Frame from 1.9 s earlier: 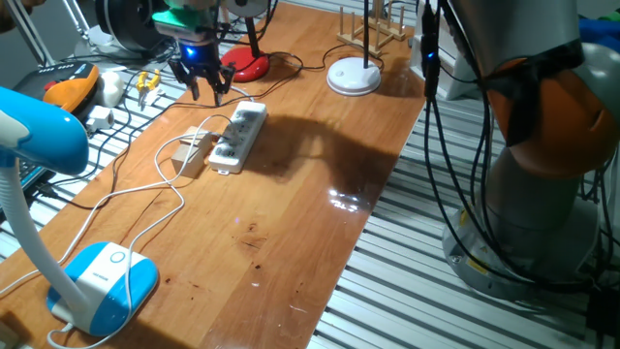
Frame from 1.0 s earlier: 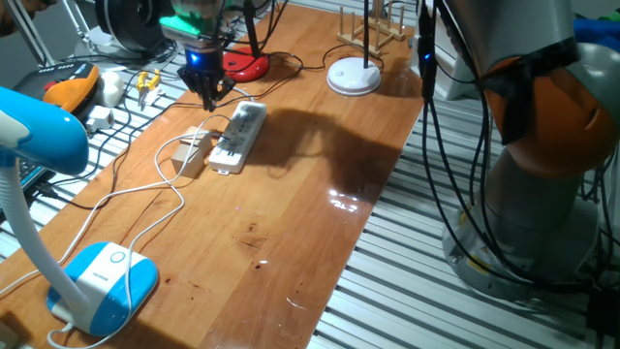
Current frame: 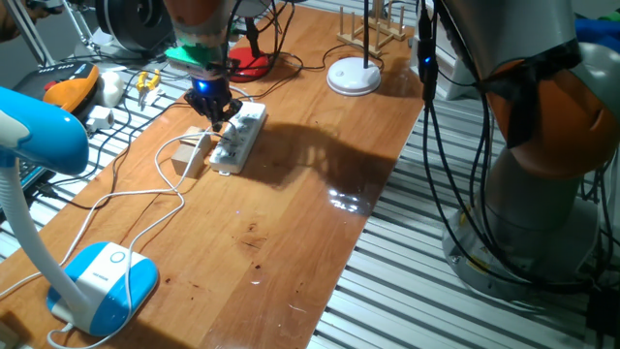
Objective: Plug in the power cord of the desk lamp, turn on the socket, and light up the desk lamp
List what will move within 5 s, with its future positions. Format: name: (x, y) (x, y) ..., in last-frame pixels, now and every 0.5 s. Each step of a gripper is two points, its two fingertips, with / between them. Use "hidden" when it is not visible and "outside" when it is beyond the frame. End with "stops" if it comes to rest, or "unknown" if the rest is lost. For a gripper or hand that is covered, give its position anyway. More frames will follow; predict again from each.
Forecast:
gripper: (216, 128)/(216, 128) (221, 128)/(221, 128) (222, 130)/(222, 130) (223, 133)/(223, 133) (223, 134)/(223, 134) (222, 133)/(222, 133) (220, 135)/(220, 135) (220, 138)/(220, 138) (221, 139)/(221, 139) (223, 143)/(223, 143) (223, 144)/(223, 144)

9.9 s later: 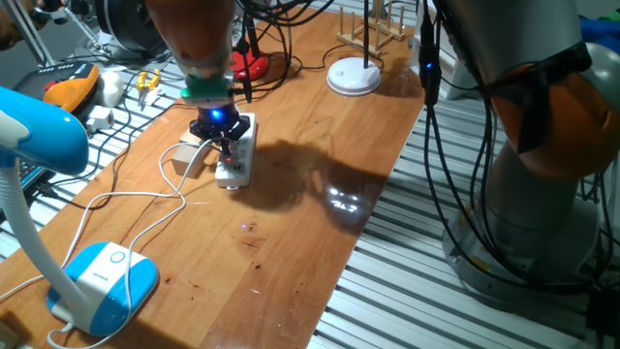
gripper: (225, 152)/(225, 152) (222, 144)/(222, 144) (211, 127)/(211, 127) (198, 124)/(198, 124) (202, 119)/(202, 119) (202, 119)/(202, 119) (202, 120)/(202, 120) (184, 123)/(184, 123) (169, 147)/(173, 145) (154, 170)/(158, 168) (151, 174)/(151, 174)

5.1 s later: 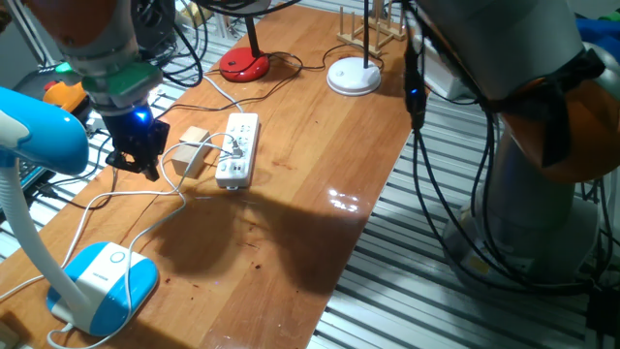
gripper: (151, 174)/(151, 174) (147, 181)/(147, 181) (132, 203)/(136, 200) (122, 221)/(130, 215) (115, 235)/(129, 226) (113, 237)/(126, 227) (111, 243)/(124, 233) (111, 246)/(125, 235) (107, 250)/(129, 233) stops

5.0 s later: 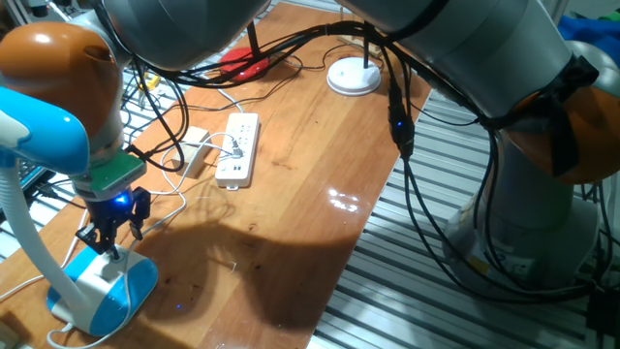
gripper: (111, 251)/(133, 235) (111, 253)/(133, 237) (113, 250)/(134, 234) (112, 250)/(134, 234) (113, 252)/(135, 235) (113, 251)/(135, 235) (111, 241)/(133, 224) (123, 214)/(141, 197) (143, 178)/(146, 174) (173, 167)/(173, 167) (187, 155)/(187, 155)

